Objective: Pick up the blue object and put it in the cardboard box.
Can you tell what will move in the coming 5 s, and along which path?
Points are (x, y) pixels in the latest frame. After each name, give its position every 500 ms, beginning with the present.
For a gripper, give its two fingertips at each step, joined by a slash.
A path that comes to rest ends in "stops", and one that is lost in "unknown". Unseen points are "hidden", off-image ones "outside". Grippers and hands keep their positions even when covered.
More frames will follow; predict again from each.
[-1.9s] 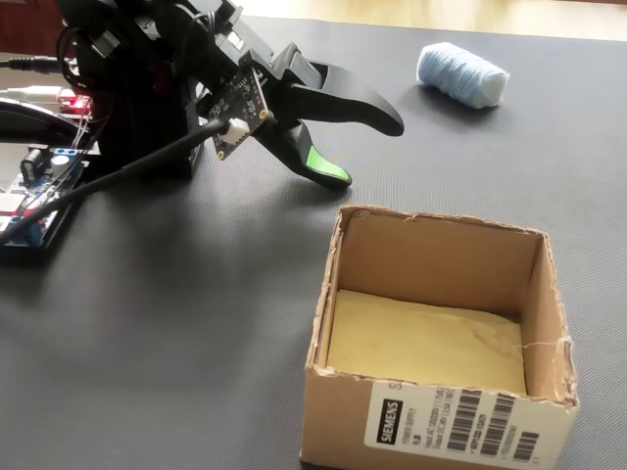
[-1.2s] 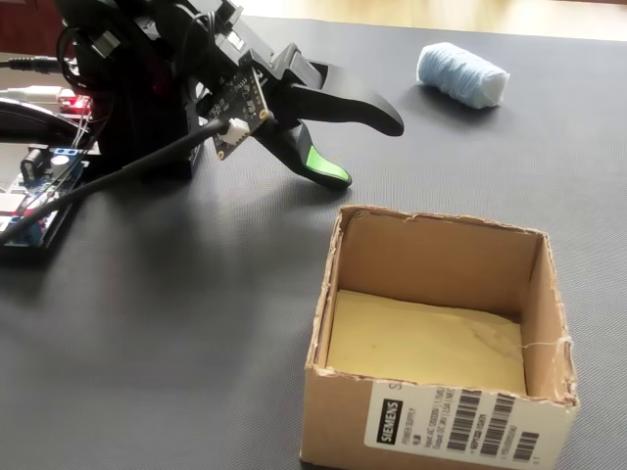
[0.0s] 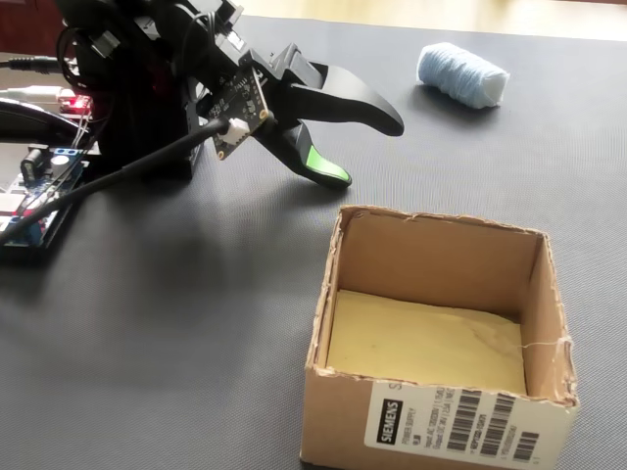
black robot gripper: (348, 182)/(400, 131) (348, 182)/(400, 131) (348, 182)/(400, 131) (348, 182)/(400, 131) (348, 182)/(400, 131) (348, 182)/(400, 131) (348, 168)/(397, 113) (349, 154)/(395, 96) (365, 128)/(412, 71) (386, 98)/(434, 44) (406, 69)/(456, 17)

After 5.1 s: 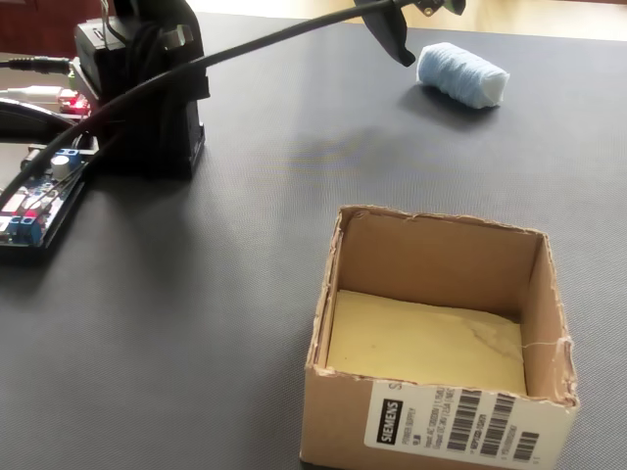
light blue spool of thread: (462, 75) (466, 75) (472, 75) (465, 76) (459, 66) (479, 53) (463, 84) (458, 149) (449, 306) (445, 383) (446, 388)
black robot gripper: (410, 64)/(460, 12) (422, 84)/(476, 39) (438, 94)/(489, 57) (436, 92)/(478, 59) (433, 82)/(475, 46) (459, 76)/(502, 29) (436, 107)/(491, 59) (420, 167)/(485, 130) (416, 226)/(463, 188) (438, 205)/(485, 143) (438, 142)/(485, 67)

